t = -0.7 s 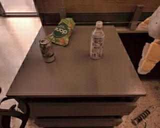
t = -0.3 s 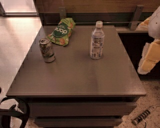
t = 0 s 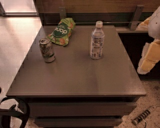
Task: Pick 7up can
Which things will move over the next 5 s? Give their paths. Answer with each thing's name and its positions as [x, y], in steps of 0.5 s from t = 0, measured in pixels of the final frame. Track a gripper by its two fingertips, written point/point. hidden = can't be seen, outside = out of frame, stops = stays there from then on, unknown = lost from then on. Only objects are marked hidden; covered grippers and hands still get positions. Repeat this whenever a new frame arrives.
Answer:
robot gripper: [140, 72]/[138, 27] [123, 69]/[130, 25] [108, 70]/[121, 29] [94, 73]/[111, 36] [84, 75]/[103, 39] [74, 72]/[94, 36] [68, 71]/[88, 36] [60, 71]/[80, 37] [51, 69]/[71, 38] [45, 66]/[65, 38] [42, 62]/[60, 39]

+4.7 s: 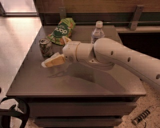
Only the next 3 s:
7up can: [47, 50] [47, 50] [47, 50] [47, 50] [46, 50] [44, 50] [42, 47]
robot gripper: [43, 65]/[63, 37] [42, 61]/[58, 40] [41, 57]/[53, 42] [40, 54]/[49, 44] [40, 54]/[48, 44] [38, 54]/[47, 43] [36, 51]/[45, 40]

